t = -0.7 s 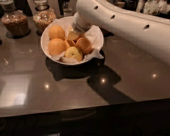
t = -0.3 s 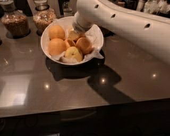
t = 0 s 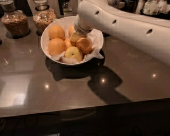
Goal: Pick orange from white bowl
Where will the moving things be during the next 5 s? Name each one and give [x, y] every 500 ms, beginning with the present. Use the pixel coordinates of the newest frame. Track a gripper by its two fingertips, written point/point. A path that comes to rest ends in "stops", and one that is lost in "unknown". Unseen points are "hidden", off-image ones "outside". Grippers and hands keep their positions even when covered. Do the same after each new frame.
robot gripper: [70, 40]/[74, 41] [71, 40]/[75, 41] [71, 40]/[76, 42] [71, 40]/[75, 42] [71, 40]/[75, 41] [71, 40]/[75, 41] [71, 39]/[75, 41] [73, 35]/[77, 36] [79, 21]/[83, 22] [92, 8]/[95, 11] [101, 4]/[104, 6]

